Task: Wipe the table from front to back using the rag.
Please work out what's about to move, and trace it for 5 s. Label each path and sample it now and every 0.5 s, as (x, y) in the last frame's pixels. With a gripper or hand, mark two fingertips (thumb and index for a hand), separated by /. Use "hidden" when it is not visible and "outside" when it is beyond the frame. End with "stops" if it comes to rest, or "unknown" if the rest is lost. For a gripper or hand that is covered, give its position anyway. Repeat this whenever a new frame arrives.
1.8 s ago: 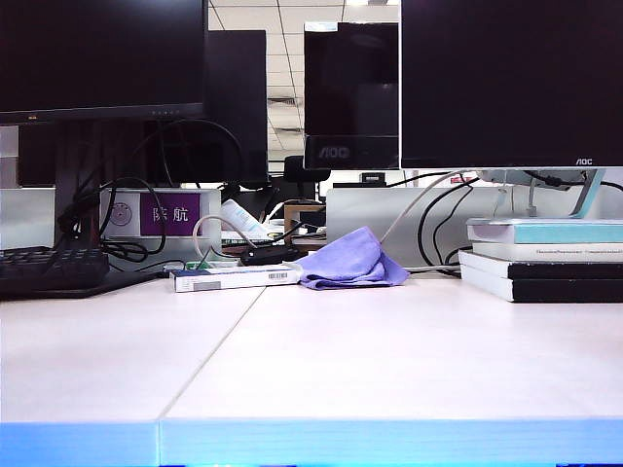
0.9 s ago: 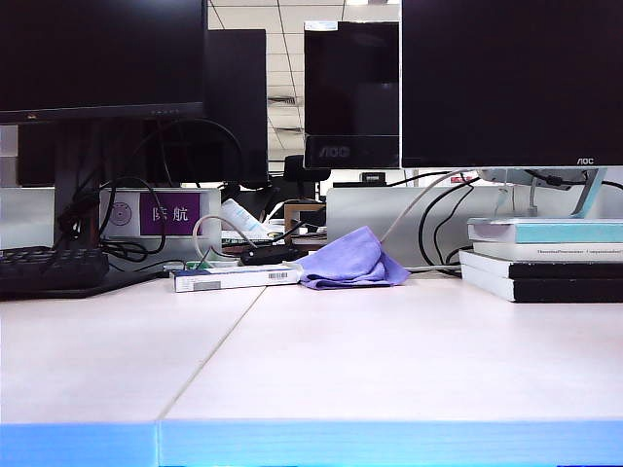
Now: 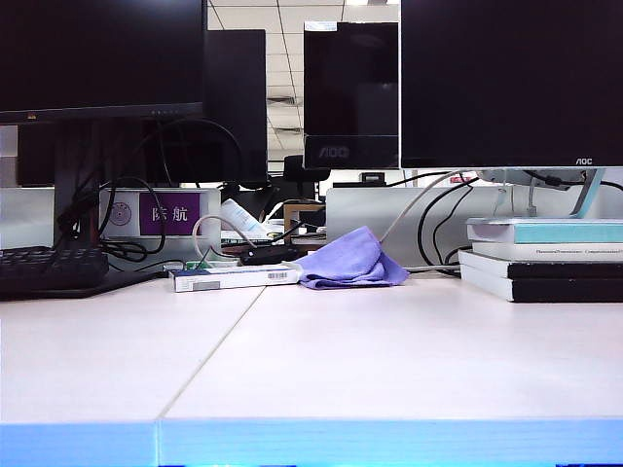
purple rag: (351, 263) (351, 263) (351, 263) (351, 263) (351, 263) (353, 265) (353, 266) (358, 269) (360, 271) (355, 273) (349, 275)
human hand: outside outside outside outside outside (613, 78)/(569, 5) (587, 123)/(472, 16) (558, 136)/(553, 122) (574, 145)/(619, 183) (586, 151)/(620, 187) (507, 103)/(609, 161)
robot's right gripper: outside (417, 44)/(419, 45) (362, 148)/(364, 148) (330, 204)/(337, 204) (341, 242)/(358, 241) (333, 258)/(350, 256) (324, 243)/(343, 241) (344, 267)/(362, 264) (342, 275)/(344, 274) (338, 278)/(339, 278) (327, 280)/(329, 280)

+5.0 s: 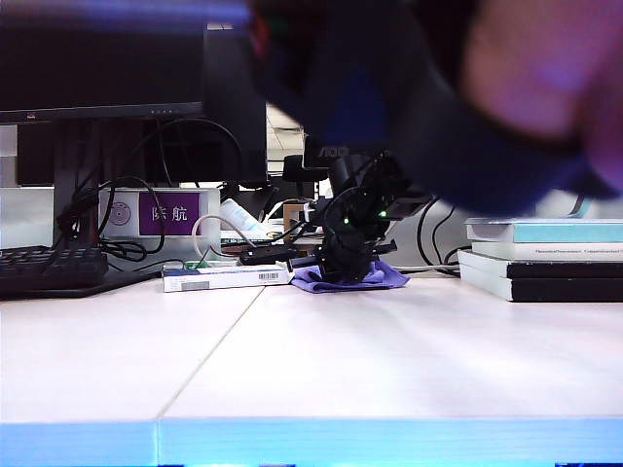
purple rag: (349, 275) (351, 277) (357, 280) (360, 281) (360, 281) (350, 280) (339, 278) (337, 277) (339, 278) (341, 278) (345, 280)
human hand: (506, 102)/(608, 161) outside outside outside outside outside (496, 44)/(594, 63) outside outside outside outside
robot's right gripper: (327, 280)/(329, 280) (332, 285)/(334, 285) (340, 289)/(342, 289) (342, 290)/(343, 290) (340, 290)/(342, 290) (332, 286)/(333, 285) (323, 284)/(325, 284) (318, 282)/(320, 282) (324, 284)/(325, 284) stops

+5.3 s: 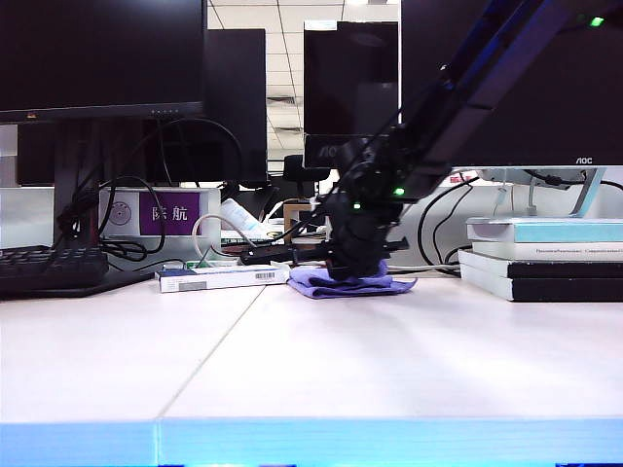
purple rag: (349, 281) (346, 285) (362, 291) (379, 299) (384, 312) (391, 327) (396, 344) (400, 357) (405, 363) (397, 349) (396, 347)
robot's right gripper: (336, 279)/(338, 279) (321, 282)/(322, 282) (354, 293)/(356, 293) (360, 298)/(362, 298) (334, 314)/(337, 314) (361, 325)/(364, 325) (354, 325)/(357, 324) (372, 337)/(375, 336) (369, 341)/(372, 340) (341, 320)/(383, 309) (315, 194)/(329, 194)

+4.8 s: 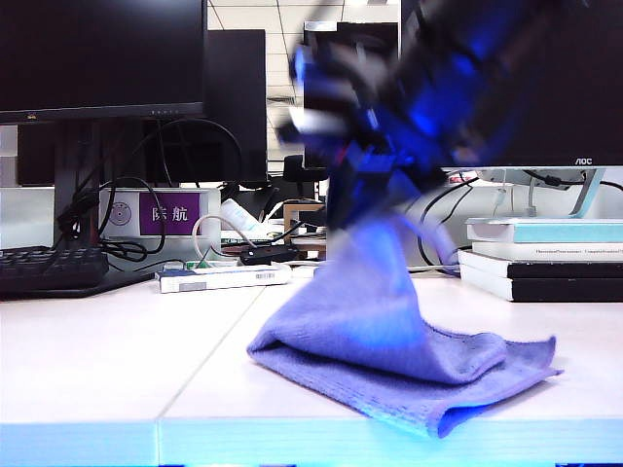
purple rag: (391, 340) (402, 355) stops
robot's left gripper: outside outside outside outside (3, 31)/(3, 31) (12, 153)/(12, 153) outside outside stops
robot's right gripper: (325, 228)/(339, 227) (338, 98)/(338, 98) outside outside outside outside outside outside outside outside outside

